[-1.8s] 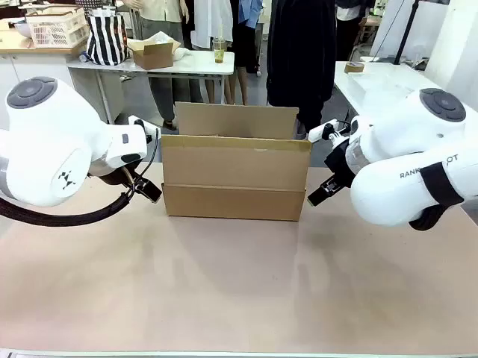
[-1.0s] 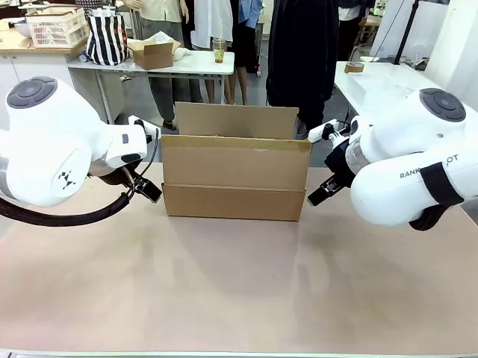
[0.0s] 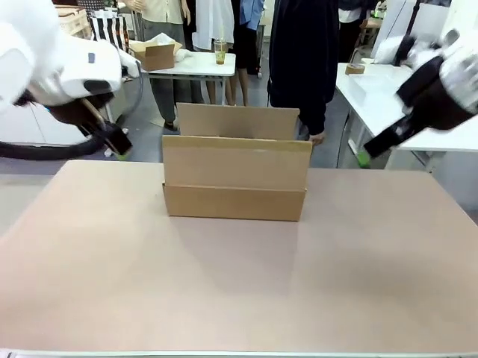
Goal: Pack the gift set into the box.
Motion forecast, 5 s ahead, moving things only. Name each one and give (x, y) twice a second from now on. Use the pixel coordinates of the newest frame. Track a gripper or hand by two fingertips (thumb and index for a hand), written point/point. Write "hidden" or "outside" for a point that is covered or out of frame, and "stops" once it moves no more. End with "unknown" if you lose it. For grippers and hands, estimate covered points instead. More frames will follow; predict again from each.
hand on the left: (320, 142)/(311, 145) (320, 141)/(310, 143) (320, 141)/(310, 143) (344, 120)/(339, 122) (369, 98)/(368, 101) (394, 77)/(397, 81) (334, 128)/(328, 130) (364, 91)/(366, 92) (381, 88)/(386, 88) (381, 82)/(387, 82) (401, 81)/(408, 82)
robot's left gripper: (122, 156)/(91, 133) (98, 167)/(68, 140) (67, 159)/(36, 123) (64, 162)/(33, 127) (84, 138)/(57, 115) (88, 153)/(77, 159) (103, 151)/(92, 164) (129, 115)/(108, 127) (194, 102)/(163, 110) (193, 94)/(162, 102) (217, 121)/(183, 123)
robot's right gripper: (385, 146)/(355, 162) (386, 142)/(356, 154) (384, 138)/(370, 112) (382, 141)/(363, 122) stops

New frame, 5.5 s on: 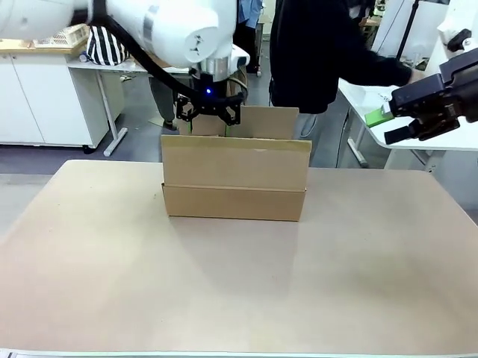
brown cardboard box: (235, 168) (235, 168) (235, 168) (235, 168) (235, 168) (235, 168) (235, 168) (233, 169) (229, 167) (224, 164) (222, 163)
hand on the left: (422, 80)/(429, 82) (412, 89)/(418, 92) (407, 65)/(412, 71) (392, 48)/(397, 54) (385, 48)/(390, 53) (381, 69)/(384, 73) (372, 89)/(376, 90) (401, 82)/(406, 84) (419, 85)/(425, 87) (421, 80)/(426, 84) (414, 73)/(419, 77)
robot's left gripper: (226, 134)/(192, 130) (217, 141)/(185, 134) (217, 144)/(185, 136) (229, 148)/(196, 139) (227, 158)/(196, 148) (228, 165)/(198, 154) (220, 164)/(191, 151) (210, 164)/(183, 149) (206, 156)/(179, 139) (194, 144)/(167, 126) (186, 138)/(158, 120)

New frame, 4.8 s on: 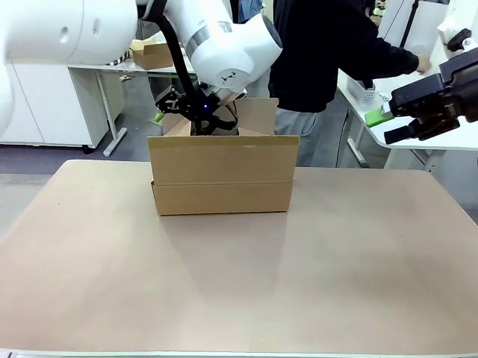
hand on the left: (426, 63)/(430, 69) (396, 88)/(402, 89) (407, 85)/(412, 87) (418, 82)/(423, 84) (423, 81)/(429, 83) (426, 81)/(432, 83) (424, 69)/(430, 73) (409, 52)/(413, 61) outside (388, 85)/(393, 84) outside
robot's left gripper: (188, 138)/(159, 120) (182, 136)/(152, 119) (166, 128)/(132, 114) (150, 133)/(114, 124) (144, 142)/(110, 143) (136, 145)/(105, 151) stops
robot's right gripper: (385, 140)/(367, 121) (385, 140)/(367, 121) (385, 140)/(367, 121) (386, 140)/(367, 121) (386, 140)/(367, 121) (386, 140)/(367, 121) (379, 135)/(358, 116) (311, 108)/(274, 105) (308, 107)/(271, 107) (279, 123)/(245, 120) (268, 137)/(235, 141)

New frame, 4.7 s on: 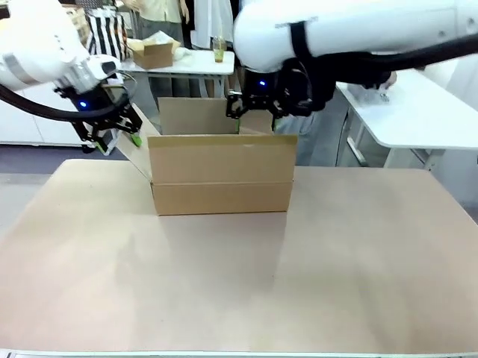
brown cardboard box: (222, 163) (222, 163) (223, 163) (223, 163) (223, 163) (223, 163) (223, 163) (225, 163) (233, 165) (238, 167) (238, 167)
white basket with gift set: (369, 89) hidden hidden hidden hidden hidden hidden hidden (369, 89) (365, 89) (358, 87)
hand on the left: (388, 85)/(393, 84) outside outside outside (310, 139)/(302, 142) outside (308, 136)/(300, 139) (325, 126)/(316, 130) (366, 105)/(366, 107) (375, 93)/(381, 94) (358, 90)/(363, 92)
robot's right gripper: (273, 130)/(240, 129) (270, 140)/(237, 146) (276, 143)/(245, 152) (274, 153)/(244, 162) (267, 157)/(237, 164) (269, 158)/(238, 165) (277, 159)/(248, 166) (279, 154)/(250, 161) (295, 138)/(263, 147) (305, 135)/(272, 140) (314, 138)/(281, 140)

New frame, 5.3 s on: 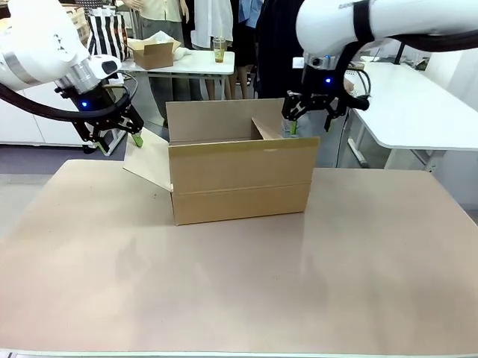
white basket with gift set: (354, 87) (341, 91) (327, 95) (306, 105) (289, 112) (276, 111) (251, 108) (231, 106) (231, 108) (238, 111) (233, 113)
hand on the left: (348, 88)/(352, 91) outside outside outside outside (233, 97)/(228, 104) (213, 96)/(208, 103) (193, 94)/(188, 102) (193, 96)/(188, 104) (200, 99)/(194, 107) (195, 101)/(190, 109)
hand on the right: outside outside (333, 79)/(339, 85) (323, 92)/(328, 98) outside (305, 99)/(309, 106) (286, 95)/(290, 102) (269, 92)/(274, 100) (271, 94)/(277, 102) (278, 98)/(284, 105) (273, 99)/(279, 106)
robot's right gripper: (326, 130)/(293, 131) (320, 135)/(288, 137) (291, 137)/(259, 139) (271, 144)/(239, 149) (284, 151)/(254, 161) (294, 148)/(265, 158) (312, 130)/(281, 139) (325, 128)/(294, 135) (337, 123)/(306, 125) (341, 125)/(310, 126) (350, 131)/(321, 125)

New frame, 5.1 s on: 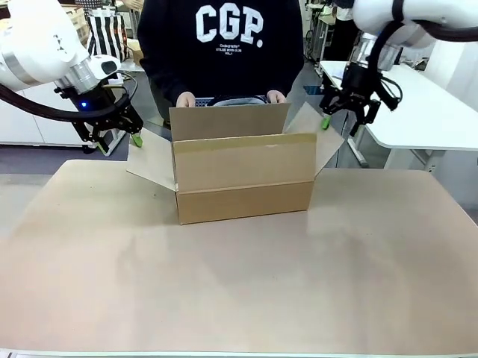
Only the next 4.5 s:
white basket with gift set: (232, 113) (229, 113) (229, 113) (229, 82) (236, 67) (242, 102) (239, 128) (236, 151) (235, 169) hidden
hand on the left: (193, 101)/(188, 110) (191, 102)/(186, 110) (191, 101)/(186, 110) (183, 76)/(179, 85) (177, 53)/(173, 66) (178, 84)/(175, 97) (183, 114)/(178, 123) (186, 141)/(180, 148) (189, 158)/(182, 166) (192, 160)/(185, 169)
hand on the right: (272, 99)/(278, 107) (270, 99)/(276, 107) (270, 99)/(276, 107) (271, 70)/(280, 77) (282, 48)/(294, 54) (289, 84)/(300, 89) (286, 110)/(296, 114) (285, 134)/(294, 138) (281, 151)/(289, 156) (277, 154)/(285, 159)
robot's right gripper: (352, 134)/(324, 127) (351, 152)/(327, 139) stops

